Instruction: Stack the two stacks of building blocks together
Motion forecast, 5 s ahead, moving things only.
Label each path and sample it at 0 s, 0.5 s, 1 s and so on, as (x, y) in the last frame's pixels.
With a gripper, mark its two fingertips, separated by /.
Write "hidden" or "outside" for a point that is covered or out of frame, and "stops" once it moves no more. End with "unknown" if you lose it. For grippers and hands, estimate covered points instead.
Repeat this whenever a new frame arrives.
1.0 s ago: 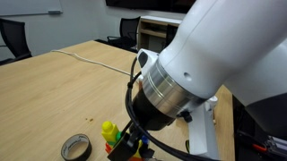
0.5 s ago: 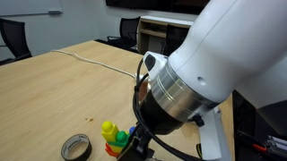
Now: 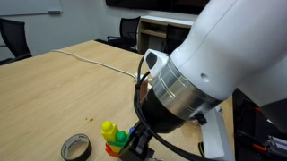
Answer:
gripper: (136, 129)/(123, 154) (131, 132)/(127, 139) (130, 133)/(130, 133) (135, 137)/(135, 137) (135, 137)/(135, 137) (132, 135)/(132, 135) (131, 137)/(131, 137) (130, 138)/(130, 138) (134, 146)/(134, 146) (138, 144)/(138, 144) (140, 142)/(140, 142)

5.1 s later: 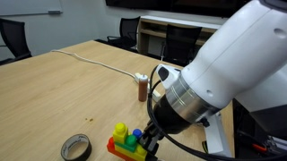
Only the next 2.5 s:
gripper: (140, 142)/(140, 143) (140, 139)/(139, 140) (138, 123)/(132, 136) (141, 112)/(129, 144) (145, 115)/(133, 149) (145, 115)/(133, 149)

